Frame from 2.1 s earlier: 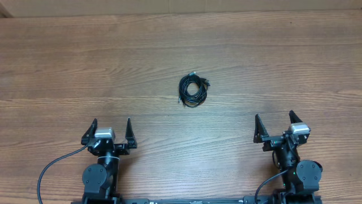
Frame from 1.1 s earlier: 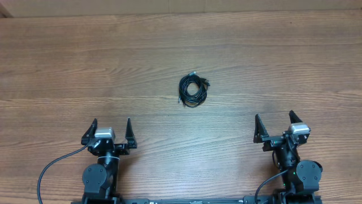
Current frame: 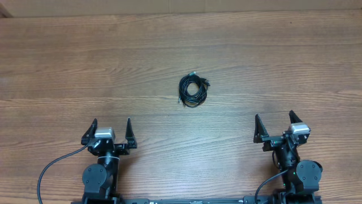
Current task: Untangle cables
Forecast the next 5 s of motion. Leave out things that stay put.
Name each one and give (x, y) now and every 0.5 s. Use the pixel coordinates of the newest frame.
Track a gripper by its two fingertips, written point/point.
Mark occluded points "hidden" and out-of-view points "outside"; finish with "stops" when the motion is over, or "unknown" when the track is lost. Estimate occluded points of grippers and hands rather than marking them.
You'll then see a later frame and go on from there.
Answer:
robot's left gripper: (97, 121)/(128, 120) (97, 121)/(128, 120) (97, 121)/(128, 120) (97, 121)/(128, 120) (97, 121)/(128, 120) (113, 119)/(140, 122) (89, 102)/(122, 111) (95, 68)/(133, 68) (145, 84)/(176, 79) (165, 97)/(192, 91) (155, 89)/(186, 85)

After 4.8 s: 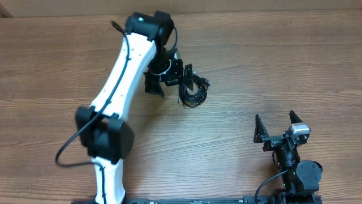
black cable with silver plug: (193, 90) (193, 90) (193, 90) (193, 90) (194, 90) (188, 92) (194, 77) (207, 68) (187, 79) (183, 61) (170, 82)
long black cable: (193, 90) (193, 90) (193, 90) (194, 90) (194, 90) (188, 92) (195, 79) (209, 70) (191, 80) (187, 64) (176, 74)
short black cable: (193, 91) (193, 91) (193, 91) (194, 91) (194, 92) (189, 96) (200, 92) (226, 89) (221, 98) (218, 96) (215, 97)
robot's left gripper: (165, 96)/(193, 90) (132, 107)/(166, 102) (154, 105)/(178, 100) (177, 97)/(192, 91) (184, 96)/(186, 95) (184, 84)/(184, 84) (192, 54)/(192, 54) (192, 22)/(192, 22) (170, 19)/(170, 19) outside (106, 35)/(106, 34)

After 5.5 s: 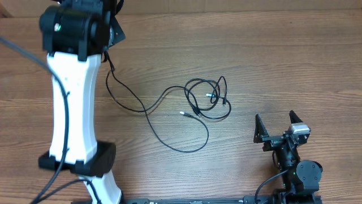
black cable with silver plug: (154, 112) (145, 113) (140, 110) (136, 107) stops
long black cable: (163, 90) (153, 90) (148, 90) (142, 90) (141, 90) (146, 80) (160, 64) (193, 50) (209, 47) (181, 45) (169, 48)
short black cable: (212, 99) (212, 99) (212, 99) (212, 99) (212, 99) (206, 89) (202, 72) (214, 54) (229, 54) (229, 57) (230, 59)
robot's left gripper: (96, 38)/(97, 38) (60, 52)/(75, 44) (112, 59)/(128, 55) (140, 80)/(160, 83) (152, 98)/(168, 104) (157, 96)/(157, 97) (182, 26)/(182, 26) outside outside outside outside

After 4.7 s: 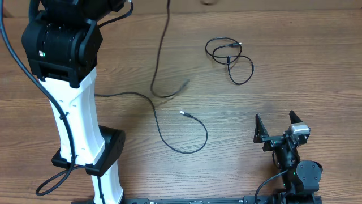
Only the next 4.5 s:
black cable with silver plug: (137, 107) (137, 107) (137, 107) (137, 107) (137, 107) (137, 107) (143, 111) (147, 110) (157, 112) (168, 115)
long black cable: (170, 44) (169, 51) (100, 35) (89, 35) (89, 35) (89, 35) (88, 36) (86, 37) stops
robot's left gripper: outside outside outside (30, 56)/(47, 44) (60, 93)/(74, 84) (76, 100)/(90, 90) (87, 108)/(87, 108) (94, 87)/(94, 87) (119, 70)/(119, 69) (166, 80)/(166, 80)

